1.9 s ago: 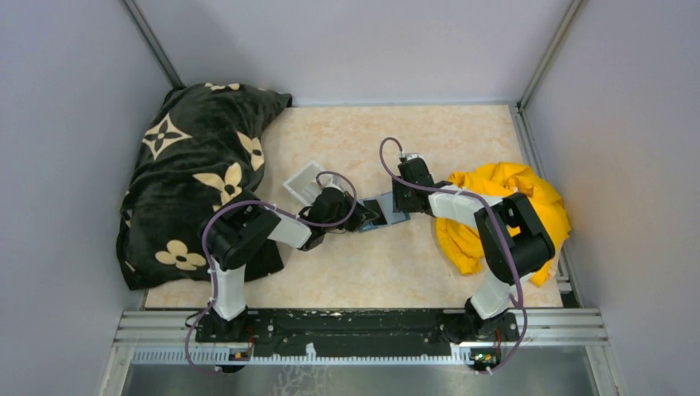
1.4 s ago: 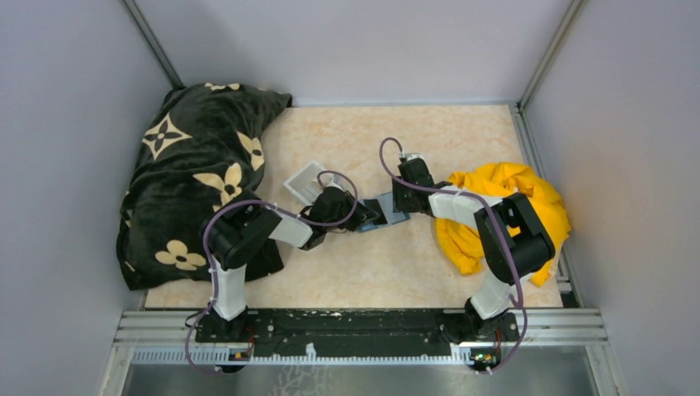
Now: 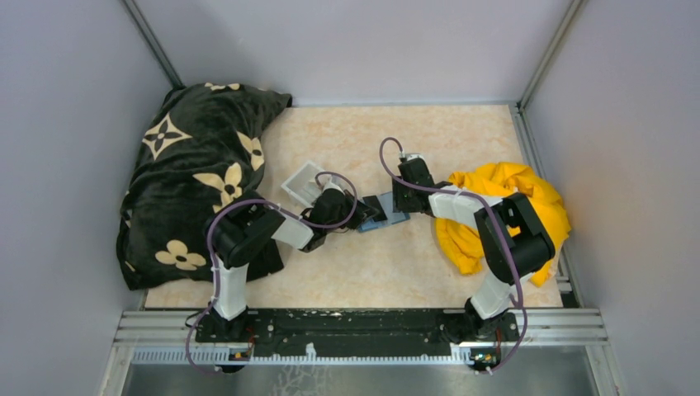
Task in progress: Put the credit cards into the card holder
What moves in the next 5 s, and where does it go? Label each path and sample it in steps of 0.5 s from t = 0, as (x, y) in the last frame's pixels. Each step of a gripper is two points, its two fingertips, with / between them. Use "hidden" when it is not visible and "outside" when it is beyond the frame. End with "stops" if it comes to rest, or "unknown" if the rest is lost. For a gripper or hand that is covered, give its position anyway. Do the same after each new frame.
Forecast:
robot's left gripper: (378, 211)/(378, 211) (381, 213)/(381, 213) (383, 215)/(383, 215) (384, 215)/(385, 214) (382, 218)/(392, 212) (376, 221)/(389, 214) stops

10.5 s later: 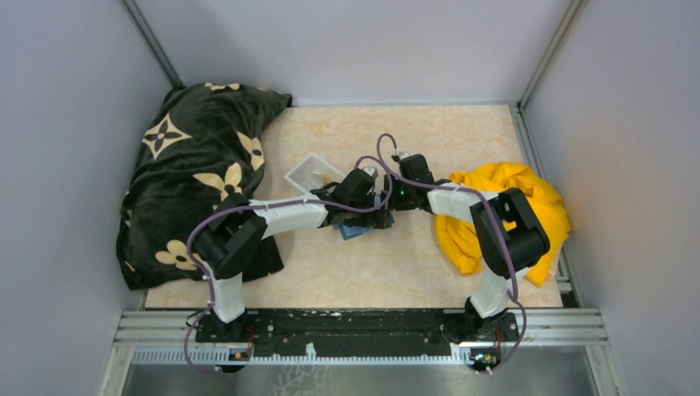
robot's right gripper: (382, 207)/(392, 206) (380, 205)/(388, 203) (378, 203)/(387, 202) (377, 203)/(386, 201) (377, 204)/(386, 202) (375, 211)/(383, 211) (374, 212)/(382, 212) (378, 214)/(386, 214) (382, 221)/(391, 222) (391, 226)/(401, 229) (393, 225)/(402, 230)

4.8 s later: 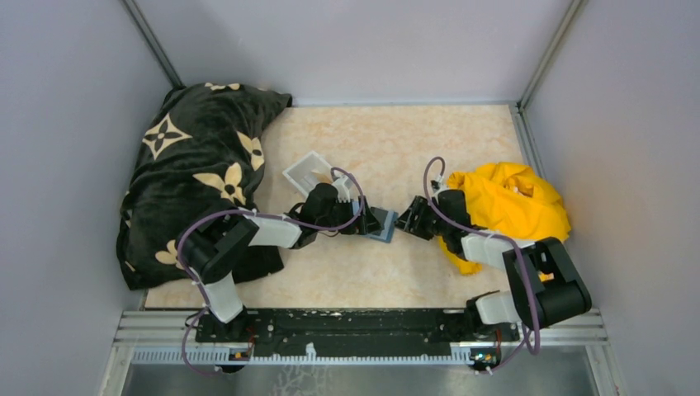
black credit card: (377, 222) (378, 222) (378, 222) (378, 222) (378, 222) (379, 222) (379, 226) (378, 232) (374, 235) stops
robot's left gripper: (364, 230)/(382, 230) (367, 230)/(384, 230) (366, 232)/(383, 233) (367, 232)/(384, 233) (370, 232)/(387, 233) (372, 231)/(390, 232) (373, 232)/(393, 232) (365, 235)/(386, 234) (357, 235)/(379, 235) (351, 231)/(369, 232) (353, 226)/(357, 227)
robot's right gripper: (393, 223)/(403, 227) (392, 224)/(401, 229) (392, 224)/(397, 227) (390, 222)/(396, 224) (390, 219)/(395, 221) (388, 219)/(394, 221) (388, 221)/(397, 224) (390, 226)/(400, 228) (392, 228)/(401, 230) (394, 239)/(395, 239) (392, 243)/(392, 243)

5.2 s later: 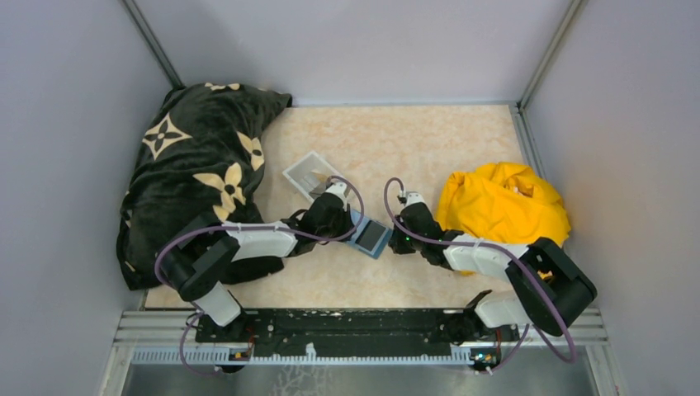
robot's left gripper: (354, 229)/(355, 229) (358, 231)/(358, 231) (361, 234)/(361, 234) (362, 234)/(362, 234) (363, 234)/(363, 234) (368, 228)/(370, 228) (348, 202)/(359, 202) (309, 204)/(333, 196) (290, 215)/(314, 200) stops
robot's right gripper: (390, 242)/(390, 242) (387, 241)/(387, 241) (386, 241)/(386, 241) (386, 239)/(386, 239) (384, 225)/(384, 225) (381, 211)/(381, 211) (384, 202)/(392, 201) (351, 163)/(366, 159) (315, 169)/(329, 162) (309, 175)/(322, 168) (307, 180)/(320, 174)

